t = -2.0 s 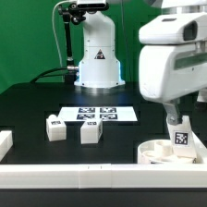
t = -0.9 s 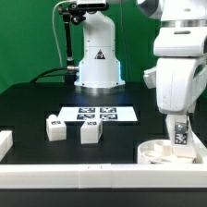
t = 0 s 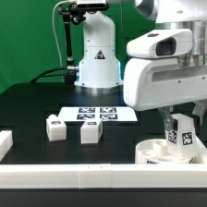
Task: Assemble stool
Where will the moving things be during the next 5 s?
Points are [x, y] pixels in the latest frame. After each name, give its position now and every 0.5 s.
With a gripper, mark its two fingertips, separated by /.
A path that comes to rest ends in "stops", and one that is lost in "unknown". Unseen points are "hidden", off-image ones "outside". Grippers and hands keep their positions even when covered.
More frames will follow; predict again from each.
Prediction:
white stool leg: [181, 138] [185, 138] [187, 138] [188, 138] [190, 138] [192, 139] stops
gripper: [175, 130]/[192, 126] [177, 128]/[198, 127] [177, 127]/[199, 128] [179, 126]/[198, 129] [184, 126]/[196, 130] [189, 125]/[194, 131] [191, 125]/[190, 131] [194, 123]/[190, 134] [166, 112]/[177, 119] [157, 112]/[169, 120] [123, 118]/[146, 124]

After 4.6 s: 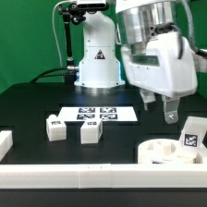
gripper: [155, 112]/[169, 120] [124, 118]/[148, 124] [118, 121]/[151, 123] [95, 129]/[132, 129] [81, 130]/[116, 129] [67, 131]/[100, 131] [69, 130]/[102, 130] [72, 125]/[103, 126] [72, 122]/[102, 123] [75, 129]/[105, 129] [75, 135]/[105, 136]

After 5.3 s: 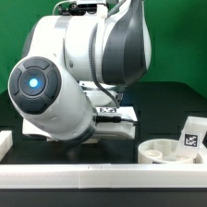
white stool leg: [91, 130] [89, 130] [87, 103] [86, 109] [100, 112] [104, 118] [113, 118] [118, 118] [119, 117] [130, 119] [143, 123]
gripper: [77, 136]/[102, 137] [82, 136]/[96, 137] [80, 110]/[96, 111] [78, 115]/[94, 116] [92, 116]/[110, 116] [95, 118]/[114, 118] [101, 115]/[121, 116] [110, 106]/[131, 105] [113, 106]/[134, 105] [140, 109]/[161, 106] [142, 111]/[163, 108]

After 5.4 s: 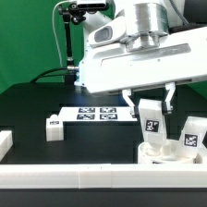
white stool leg: [191, 139] [190, 139] [188, 139] [184, 137] stops
white stool leg: [153, 125] [150, 128] [148, 132] [144, 133] [142, 133] stops
round white stool seat: [167, 156] [166, 156] [165, 155] [160, 155] stops
gripper: [141, 116]/[162, 114] [138, 119]/[159, 116] [137, 123]/[157, 121] [133, 123]/[153, 122] [126, 122]/[162, 119] [119, 108]/[160, 103] [117, 112]/[158, 107] [121, 115]/[161, 109] [119, 118]/[159, 112] [118, 120]/[156, 112] [128, 123]/[154, 113]

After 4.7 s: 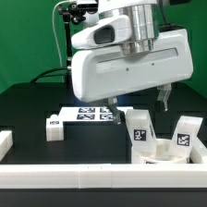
white stool leg: [185, 138] [185, 138] [185, 138] [184, 138] [186, 138] [189, 138] [191, 135] [189, 133] [184, 130] [174, 128] [165, 127]
white stool leg: [141, 134] [142, 134] [142, 134] [142, 134] [144, 133] [149, 133] [157, 133] [161, 133] [171, 133] [184, 134] [191, 135]
round white stool seat: [160, 155] [160, 155] [160, 155] [160, 156] [161, 156] [163, 156] [167, 156] stops
gripper: [123, 122]/[157, 113] [127, 123]/[150, 113] [136, 126]/[146, 115] [139, 123]/[145, 117] [139, 122]/[146, 117] [139, 122]/[155, 118] [147, 121]/[168, 119] [149, 120]/[170, 120] [162, 119]/[180, 120] [178, 118]/[190, 122] [189, 118]/[193, 123]

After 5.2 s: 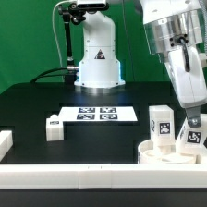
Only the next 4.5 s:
gripper: [190, 116]/[195, 125] [189, 106]/[205, 113] [183, 109]/outside [180, 111]/outside [180, 115]/outside [181, 118]/outside [193, 124]/outside [192, 127]/[196, 117] [192, 125]/[193, 119] [191, 125]/[194, 120]

